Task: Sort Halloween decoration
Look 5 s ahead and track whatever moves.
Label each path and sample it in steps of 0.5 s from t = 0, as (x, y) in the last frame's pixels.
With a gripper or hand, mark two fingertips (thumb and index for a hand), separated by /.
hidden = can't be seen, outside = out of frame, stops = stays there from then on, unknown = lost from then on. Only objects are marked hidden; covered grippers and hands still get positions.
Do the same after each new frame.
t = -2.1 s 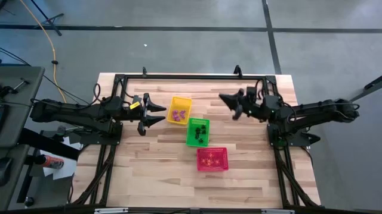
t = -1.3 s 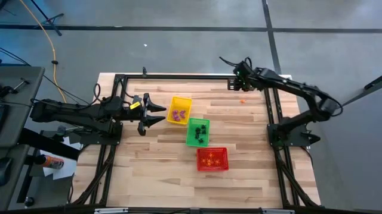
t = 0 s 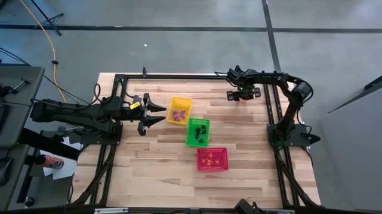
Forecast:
small orange decoration: (243, 101) (240, 102) hidden (218, 97) (208, 109) (212, 114) (221, 109) (224, 109) (225, 109) (225, 109) (221, 128)
robot's right gripper: (239, 101)/(245, 100) (240, 102)/(242, 102) (238, 98)/(238, 98) (219, 96)/(219, 96) (209, 108)/(209, 108) (213, 113)/(213, 113) (224, 107)/(224, 107) (226, 108)/(226, 108) (226, 109)/(226, 109) (226, 109)/(226, 109) (222, 125)/(222, 125)

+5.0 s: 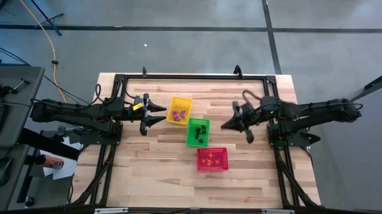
small orange decoration: (221, 128) (214, 160) (213, 162) (211, 162) stops
robot's left gripper: (166, 110)/(166, 117) (166, 110)/(166, 117) (166, 110)/(166, 117) (166, 110)/(166, 117) (166, 110)/(166, 117) (166, 110)/(166, 117) (166, 109)/(166, 116) (166, 109)/(166, 116) (162, 102)/(162, 106) (151, 107)/(151, 107) (151, 109)/(151, 109)
robot's right gripper: (222, 125)/(222, 125) (214, 159)/(214, 159) (212, 162)/(212, 162) (212, 162)/(212, 159) (225, 158)/(222, 152) (216, 133)/(216, 127) (212, 113)/(212, 106) (214, 112)/(214, 105) (235, 105)/(236, 99) (254, 101)/(254, 101) (259, 103)/(259, 103)

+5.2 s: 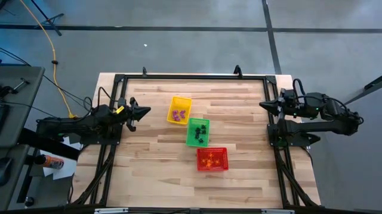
robot's right gripper: (259, 104)/(259, 104) (260, 100)/(260, 100) (259, 97)/(259, 97) (258, 97)/(258, 97) (258, 98)/(258, 98) (258, 102)/(258, 102) (262, 104)/(262, 104) (244, 116)/(244, 116) (242, 121)/(242, 121) stops

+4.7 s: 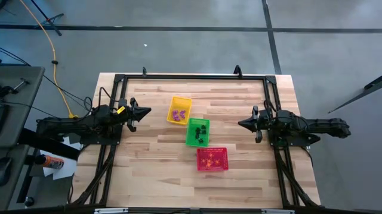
human hand: outside outside outside outside outside outside outside outside outside (0, 188)/(3, 183) (0, 172)/(2, 163)

